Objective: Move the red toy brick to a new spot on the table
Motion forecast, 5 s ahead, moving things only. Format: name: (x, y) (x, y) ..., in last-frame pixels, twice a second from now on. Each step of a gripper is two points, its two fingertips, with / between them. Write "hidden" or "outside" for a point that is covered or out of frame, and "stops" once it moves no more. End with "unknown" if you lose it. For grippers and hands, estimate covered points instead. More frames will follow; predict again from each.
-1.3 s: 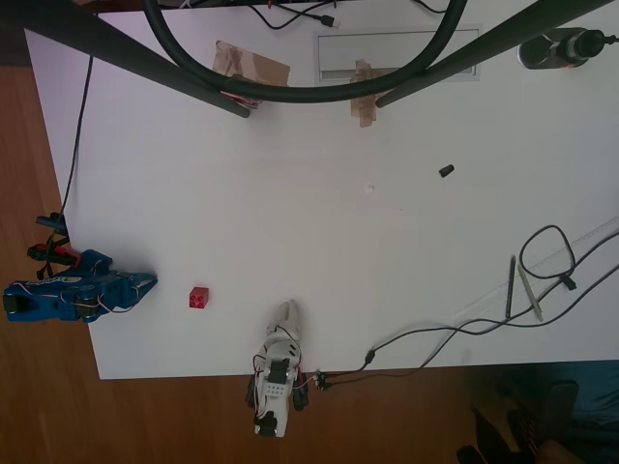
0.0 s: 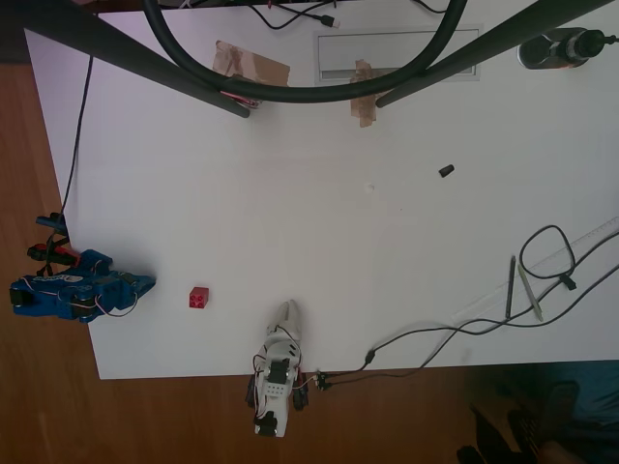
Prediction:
red toy brick: (198, 298) (198, 298) (198, 298) (198, 298) (198, 298) (199, 297) (200, 296) (212, 287) (230, 279) (246, 276) (251, 269)
gripper: (157, 279)/(157, 279) (158, 279)/(158, 279) (158, 279)/(158, 279) (162, 283)/(163, 282) (193, 302)/(198, 290) (200, 312)/(205, 299) (199, 302)/(203, 294) (209, 292)/(211, 283) (236, 285)/(237, 276) (249, 283)/(251, 275) (252, 274)/(255, 266)

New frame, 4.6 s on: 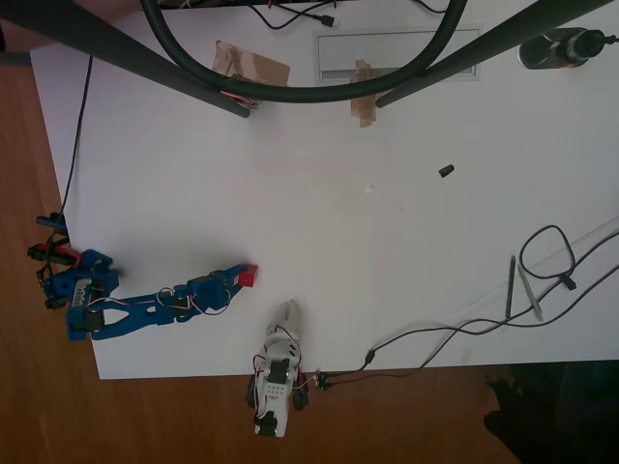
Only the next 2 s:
gripper: (250, 282)/(252, 274) (253, 274)/(256, 267) (253, 272)/(258, 263) (216, 303)/(220, 293) (162, 281)/(162, 280)

